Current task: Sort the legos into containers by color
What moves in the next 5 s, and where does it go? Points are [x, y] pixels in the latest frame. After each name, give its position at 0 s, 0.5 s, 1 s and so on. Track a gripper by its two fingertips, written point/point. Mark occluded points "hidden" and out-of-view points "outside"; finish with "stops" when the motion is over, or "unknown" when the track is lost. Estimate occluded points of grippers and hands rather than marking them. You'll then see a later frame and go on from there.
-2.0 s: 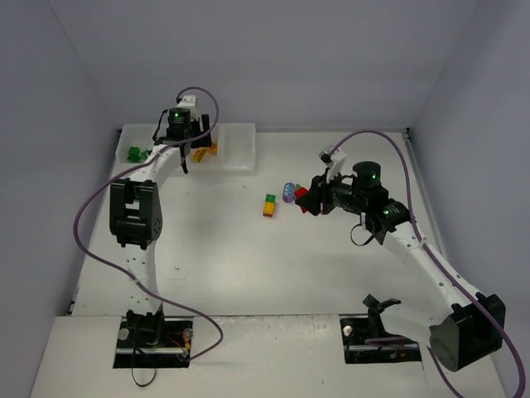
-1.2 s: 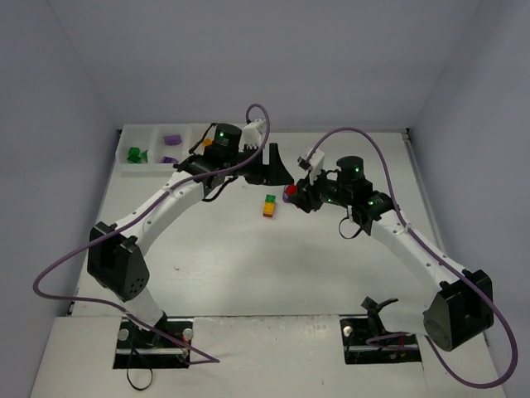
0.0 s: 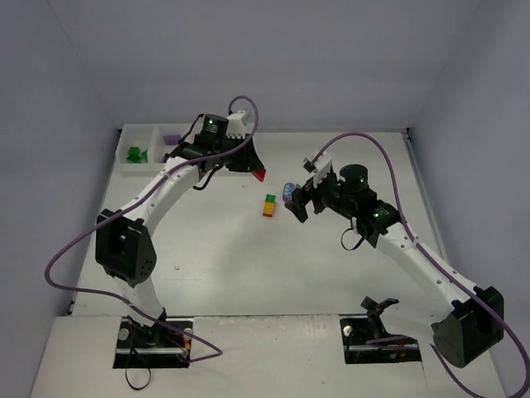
red sloped brick: [258, 173] [239, 137] [241, 145] stops
small green brick: [271, 198] [271, 198] [271, 198] [271, 198] hidden hidden hidden hidden [274, 199] [275, 211] [268, 223]
yellow brick: [268, 208] [268, 208] [268, 208] [268, 208] [268, 208] [269, 208] hidden hidden [282, 203] [283, 214] hidden
long red brick: [269, 209] [269, 209] [269, 209] [269, 209] [269, 209] [269, 209] [271, 211] [273, 212] [273, 207] [274, 217] [269, 229]
robot's left gripper: [260, 168]/[262, 168] [237, 128]/[240, 128] [223, 129]/[246, 129] [200, 158]/[216, 157] [181, 200]/[198, 197] [182, 207]/[199, 205] [189, 208]/[205, 206] [211, 203]/[226, 206] [242, 191]/[253, 203] [259, 193]/[265, 211] [243, 201]/[254, 215]
robot's right gripper: [285, 204]/[305, 184] [299, 209]/[324, 199] [305, 209]/[331, 203] [286, 199]/[305, 198] [265, 202]/[279, 203] [262, 204]/[274, 206] [268, 207]/[274, 207] [268, 210]/[274, 207] [277, 204]/[279, 198] [277, 222]/[278, 215] [272, 226]/[275, 221]

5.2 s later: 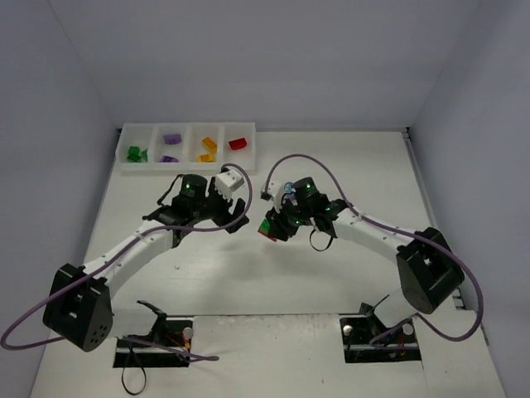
small green brick: [265, 226] [260, 236] hidden [259, 237] [259, 237] [261, 229] [263, 220] [263, 216] stops
yellow brick: hidden hidden [271, 242] hidden [267, 242] [269, 234] [272, 224] stops
robot's left gripper: [235, 207]/[249, 219] [225, 209]/[240, 222] [226, 210]/[240, 224] [230, 208]/[242, 222] [229, 207]/[242, 221] [230, 207]/[242, 221] [241, 192]/[249, 211] [253, 194]/[256, 215] [261, 204]/[262, 221] [267, 211]/[267, 222] [269, 216]/[269, 222]
robot's right gripper: [268, 235]/[271, 229] [262, 248]/[267, 237] [263, 249]/[269, 235] [269, 253]/[275, 241] [269, 250]/[275, 239] [269, 248]/[272, 242] [270, 222]/[272, 216] [273, 230]/[275, 223] [272, 230]/[274, 224] stops

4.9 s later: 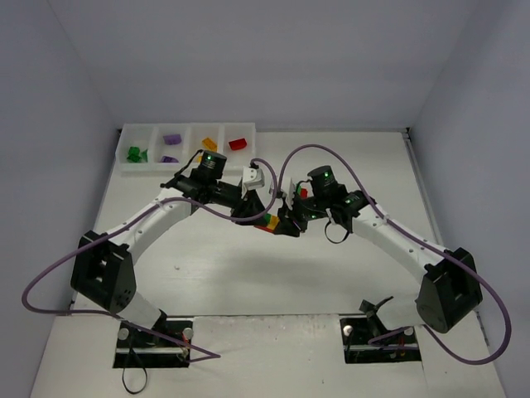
small green brick: [264, 218] [255, 210] hidden hidden hidden hidden [144, 152] stops
yellow brick: [273, 222] [272, 227] [276, 223] [279, 221] [280, 221] [278, 216] [277, 211] stops
long red brick: [265, 225] [264, 228] [270, 222] [273, 219] [274, 219] [271, 214] [272, 208] [270, 209] stops
robot's left gripper: [269, 217]/[269, 223] [267, 213]/[268, 219] [190, 155]/[195, 156] [134, 138]/[140, 136] [131, 147]/[149, 140] [192, 150]/[211, 151] [254, 203]/[267, 208] [264, 202]/[273, 205] [269, 201]/[272, 202] stops
robot's right gripper: [273, 232]/[274, 226] [270, 238]/[271, 231] [276, 229]/[279, 224] [279, 228]/[283, 223] [280, 229]/[284, 224] [278, 223]/[281, 217] [277, 218]/[280, 212] [276, 219]/[279, 212] [276, 219]/[280, 211] [275, 220]/[281, 208] [271, 220]/[278, 206]

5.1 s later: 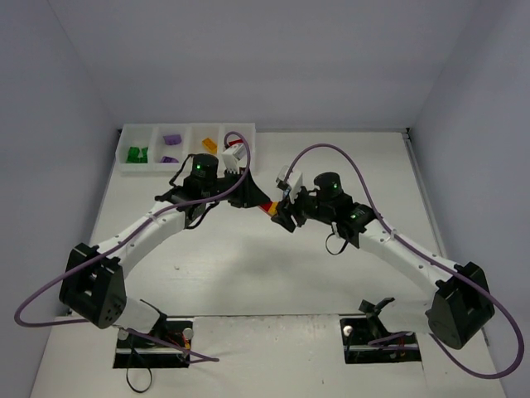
yellow brick: [275, 209] [277, 206] [285, 206] [292, 207] [288, 206] [284, 206] [284, 206] [274, 199] [243, 176] hidden hidden
long red brick: [267, 206] [267, 205] [251, 174] [235, 150] [234, 154] stops
robot's left gripper: [267, 199]/[269, 199] [266, 197]/[269, 197] [251, 169]/[255, 170] [227, 137]/[241, 137] [230, 139]/[251, 141] [266, 190]/[279, 197] [279, 204]/[287, 209] [284, 205]/[285, 206] [224, 161]/[226, 161] [196, 142]/[201, 141] [188, 131]/[208, 127]
robot's right gripper: [271, 218]/[278, 206] [273, 213]/[277, 207] [286, 210]/[291, 204] [290, 214]/[295, 208] [286, 213]/[291, 206] [281, 213]/[285, 206] [279, 216]/[283, 209] [276, 223]/[288, 201] [284, 209]/[308, 193] [291, 203]/[315, 200] [301, 202]/[316, 200]

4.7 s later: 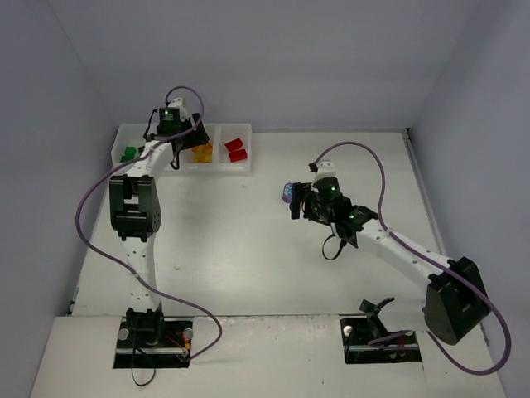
purple oval printed brick: [288, 192] [288, 192] [288, 192] [288, 192] [279, 203] [271, 206] [272, 203] [272, 207] [270, 210] [216, 174] [176, 152]
robot's left gripper: [192, 142]/[208, 137] [191, 131]/[216, 129] [191, 184]/[216, 184] [192, 205]/[216, 205] [202, 206]/[225, 206] [233, 197]/[252, 197] [259, 203]/[274, 206] [275, 200]/[278, 201] [270, 202]/[273, 202] [237, 179]/[240, 179] [157, 132]/[162, 130]
robot's right gripper: [292, 206]/[312, 204] [301, 196]/[318, 190] [300, 203]/[312, 189] [291, 199]/[300, 184] [288, 208]/[292, 201] [273, 216]/[277, 205] [276, 212]/[281, 201] [277, 216]/[283, 205] [276, 218]/[281, 207] [281, 223]/[286, 213] [279, 228]/[285, 218]

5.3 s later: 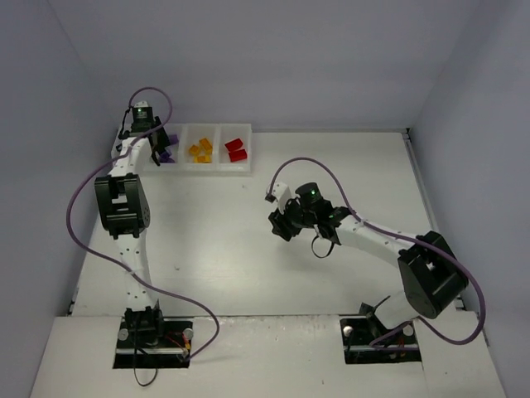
green and red brick stack: hidden hidden hidden [264, 240] [264, 240] [264, 238] [263, 219] stops
robot's left gripper: [159, 146]/[167, 143] [153, 140]/[174, 133] [185, 174]/[207, 170] [194, 203]/[216, 200] [197, 206]/[219, 203] [199, 209]/[220, 206] [218, 209]/[237, 207] [247, 207]/[262, 207] [260, 211]/[270, 212] stops
robot's right gripper: [273, 231]/[278, 222] [261, 243]/[266, 234] [259, 244]/[268, 229] [267, 246]/[274, 233] [267, 248]/[273, 236] [267, 243]/[270, 238] [265, 227]/[268, 220] stops

